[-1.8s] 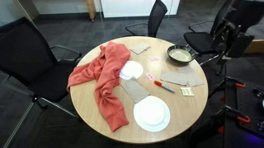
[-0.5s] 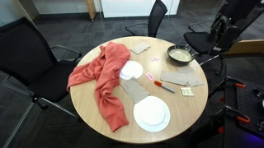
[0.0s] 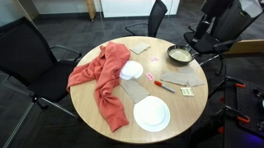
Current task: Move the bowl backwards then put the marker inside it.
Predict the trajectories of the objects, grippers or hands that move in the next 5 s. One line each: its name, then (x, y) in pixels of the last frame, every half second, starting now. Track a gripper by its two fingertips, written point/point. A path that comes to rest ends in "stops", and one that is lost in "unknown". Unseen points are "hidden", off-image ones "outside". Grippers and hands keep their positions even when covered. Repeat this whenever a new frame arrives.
gripper: (195, 35)/(191, 45) (184, 34)/(175, 42) (180, 38)/(169, 44) (181, 43)/(170, 50) (183, 48)/(172, 54) (183, 51)/(173, 57) (181, 53)/(171, 59) (176, 53)/(166, 59) (173, 53)/(163, 59) (172, 53)/(163, 59) (174, 54)/(167, 59)

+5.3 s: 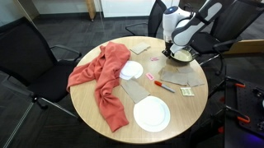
black bowl with cream interior: (181, 55) (182, 53) (176, 56) (168, 58) (164, 60) stops
gripper: (173, 56)/(169, 58) (172, 56)/(171, 57) (167, 57)/(166, 58) (159, 62)/(158, 62) (154, 63)/(152, 64) (154, 60)/(147, 66) (159, 57)/(152, 66) (170, 60)/(164, 70) (178, 68)/(172, 78) (175, 73)/(169, 83) (172, 76)/(167, 86)

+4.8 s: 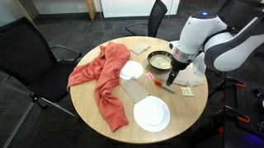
grey marker with red cap: (165, 87) (165, 87) (165, 87) (164, 87) (162, 83) (159, 67) (160, 53) (162, 49) (162, 51) (161, 58) (160, 64)
gripper: (173, 74)/(168, 84) (170, 77)/(166, 88) (167, 79)/(163, 89) (165, 84)/(162, 89) (162, 84)/(161, 86) (157, 66)/(155, 68) (161, 49)/(158, 50) (162, 48)/(160, 49) (163, 51)/(161, 52) (162, 52)/(158, 54) (162, 49)/(154, 53)

